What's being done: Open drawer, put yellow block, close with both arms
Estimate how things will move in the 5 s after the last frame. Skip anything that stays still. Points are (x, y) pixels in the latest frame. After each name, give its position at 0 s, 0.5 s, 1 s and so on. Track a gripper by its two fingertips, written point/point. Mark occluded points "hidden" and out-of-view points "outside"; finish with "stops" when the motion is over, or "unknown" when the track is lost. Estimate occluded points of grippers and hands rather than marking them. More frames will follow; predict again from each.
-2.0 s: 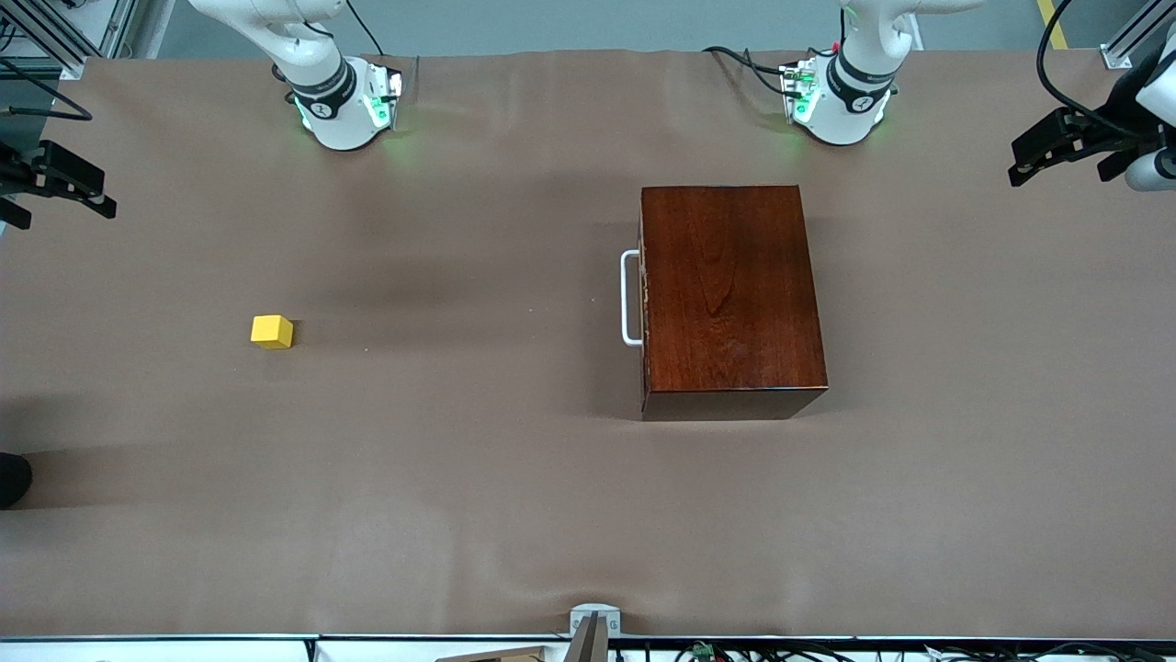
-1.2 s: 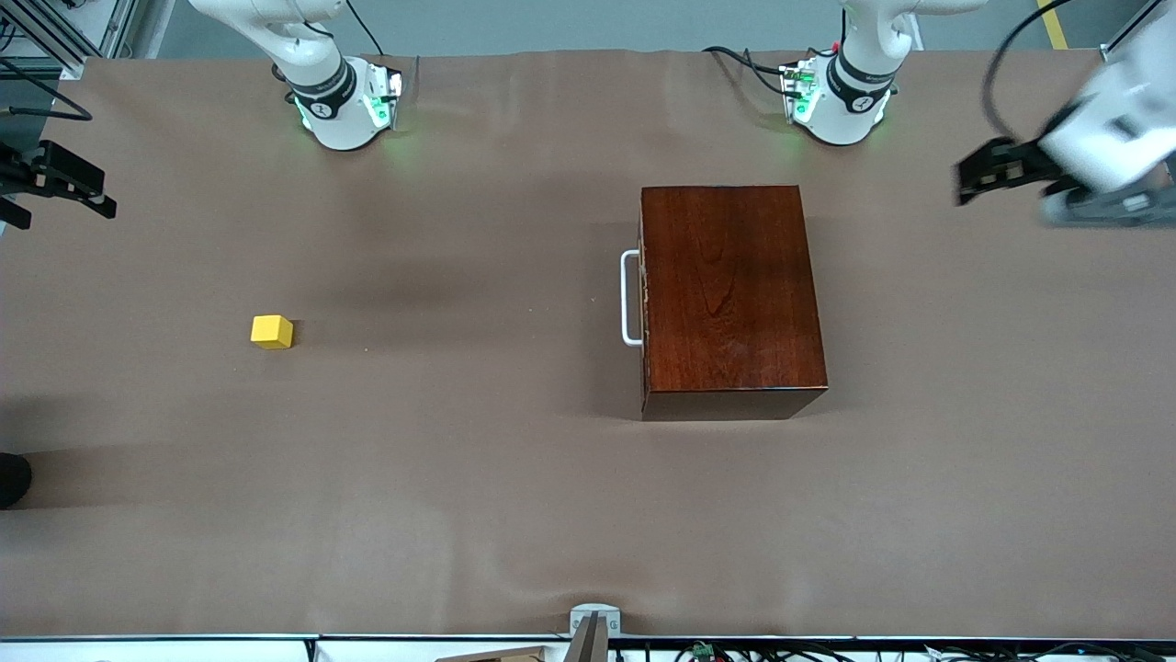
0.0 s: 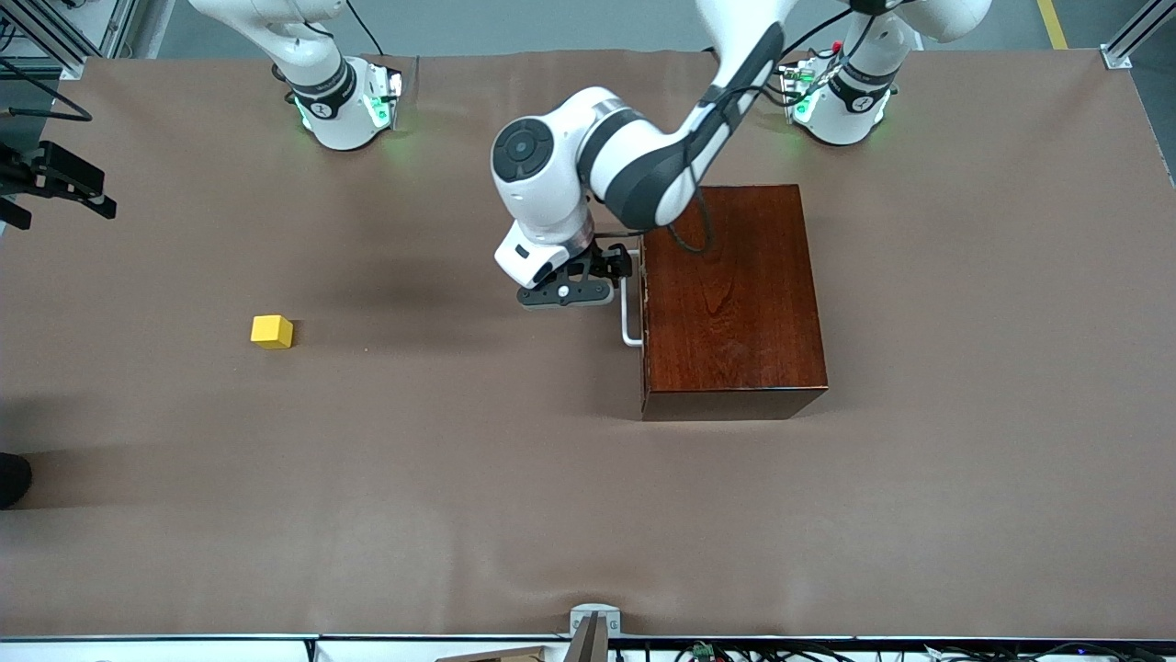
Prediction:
wooden drawer with white handle: (718, 300) (718, 300) (707, 300) (694, 300) (653, 300) (619, 300) stops
robot's left gripper: (559, 288)/(613, 283) (581, 295)/(629, 286) (579, 299)/(627, 287) (557, 300)/(606, 289) (510, 300)/(560, 288) (470, 293)/(521, 282) (463, 282)/(517, 270) (501, 274)/(561, 260) (722, 251)/(794, 232) (907, 259)/(983, 243) (1009, 247)/(1084, 235)
robot's right gripper: (32, 222)/(112, 212) (32, 222)/(111, 212) (32, 222)/(111, 212) (32, 222)/(111, 212) (32, 222)/(111, 212) (32, 222)/(111, 212) (33, 224)/(112, 215) (41, 233)/(117, 223) (61, 258)/(130, 252) (80, 293)/(145, 289) (103, 334)/(163, 332)

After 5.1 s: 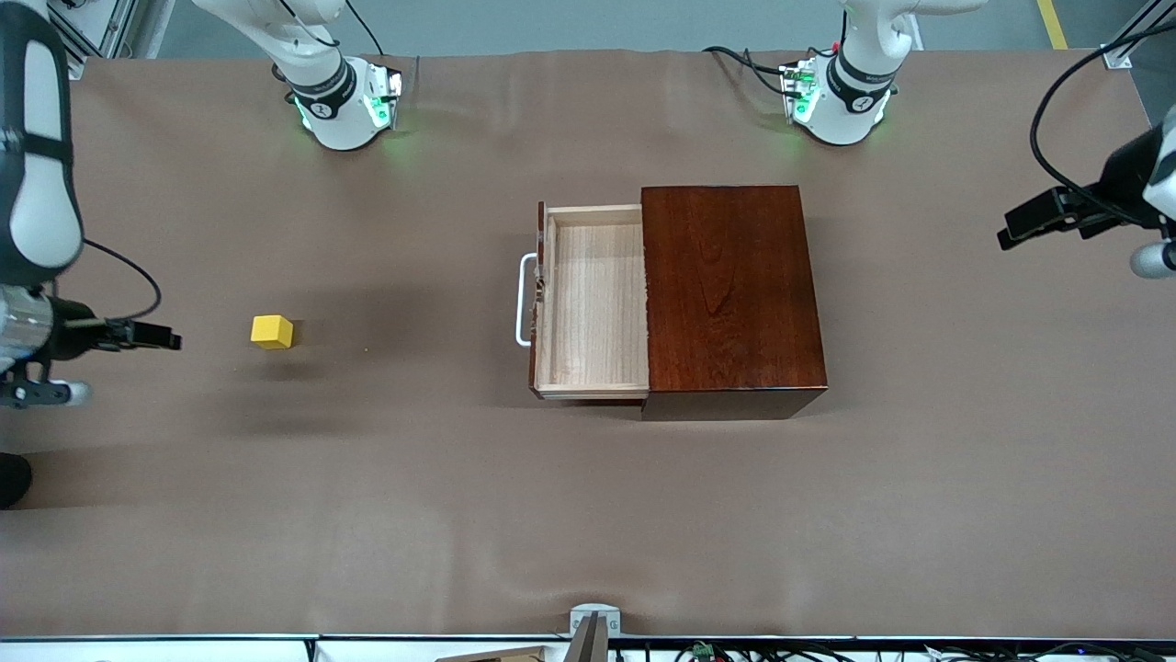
yellow block: (272, 331) (272, 331) (272, 331) (272, 331) (271, 328) (271, 325) (279, 316) (300, 298) (385, 287) (486, 280) (569, 283)
robot's left gripper: (1004, 242)/(1078, 231) (977, 204)/(1051, 196) (982, 205)/(1058, 198) stops
robot's right gripper: (119, 344)/(175, 343) (172, 352)/(221, 352) (204, 346)/(250, 347) (228, 342)/(273, 342) (244, 336)/(281, 335) (252, 336)/(278, 334) (248, 319)/(274, 317) (278, 298)/(305, 304) (367, 279)/(394, 298) (477, 260)/(498, 287) (567, 270)/(578, 300)

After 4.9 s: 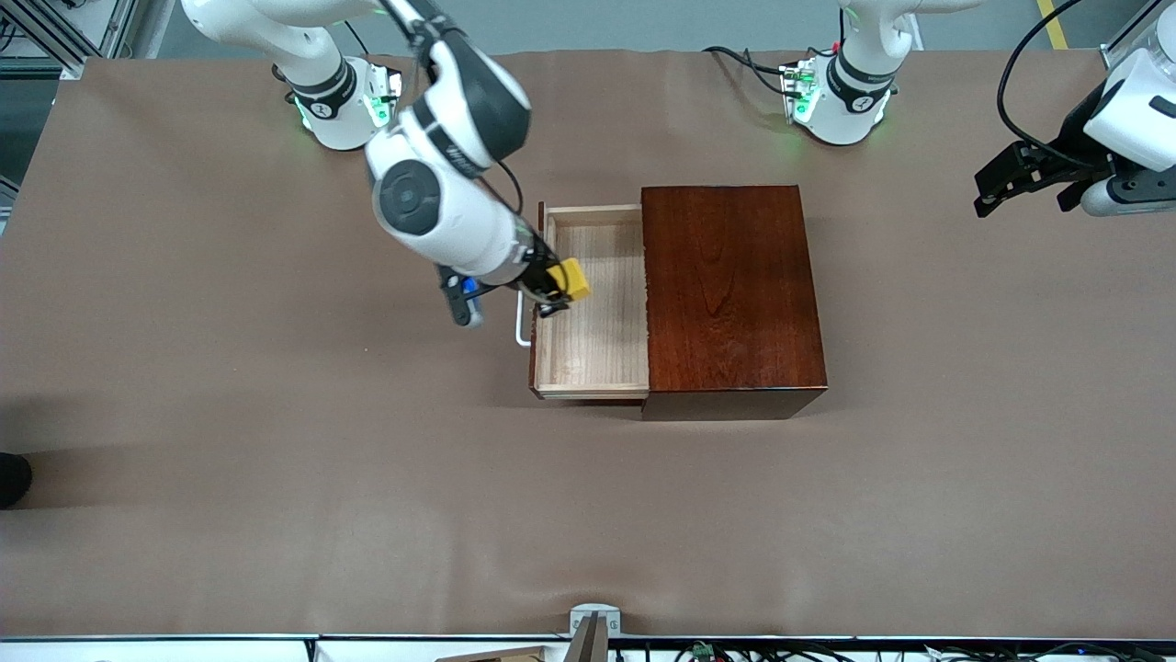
yellow block: (566, 281) (584, 289) (596, 295) (596, 299) (595, 300) (595, 300) (595, 300) (595, 300) (595, 300) (600, 300) hidden
wooden drawer with white handle: (616, 300) (616, 300) (616, 300) (616, 300) (616, 300) (616, 300) (616, 300) (616, 300) (616, 300) (623, 300) (663, 300)
robot's left gripper: (981, 211)/(1058, 205) (980, 211)/(1057, 206) (980, 212)/(1056, 206) (975, 211)/(1052, 206) (909, 216)/(985, 216) (721, 234)/(789, 225) (537, 284)/(590, 260) (457, 315)/(496, 285) (472, 333)/(502, 302) (482, 333)/(508, 299) (541, 348)/(566, 307)
robot's right gripper: (552, 269)/(565, 299) (577, 275)/(584, 306) (589, 283)/(594, 312) (576, 280)/(587, 327) (544, 291)/(553, 347) (443, 309)/(459, 369) (340, 308)/(374, 360) (249, 296)/(299, 331) (151, 265)/(221, 269) (104, 243)/(177, 234) (111, 227)/(183, 218)

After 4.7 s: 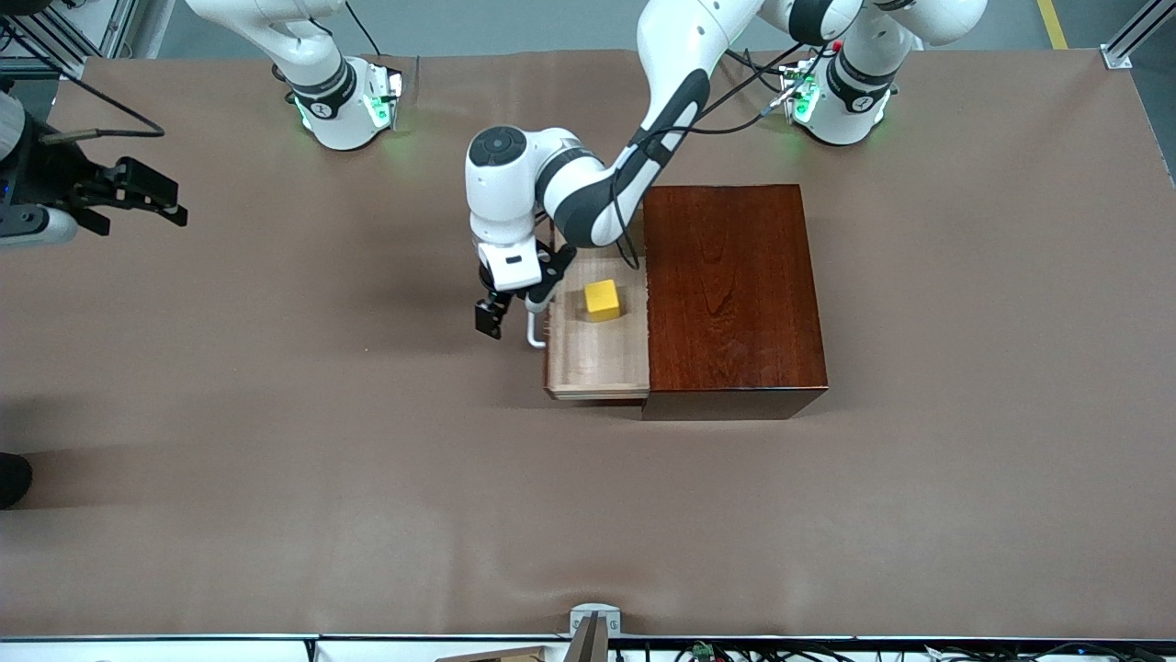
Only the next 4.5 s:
wooden drawer with white handle: (628, 300) (686, 300) (718, 300) stops
robot's left gripper: (493, 336)/(518, 300) (567, 351)/(593, 308) (594, 349)/(618, 304) (593, 315)/(627, 266) (803, 294)/(864, 260) (937, 260)/(1008, 249) (973, 224)/(1046, 220) (981, 220)/(1057, 218) (970, 213)/(1048, 210) (976, 209)/(1055, 206)

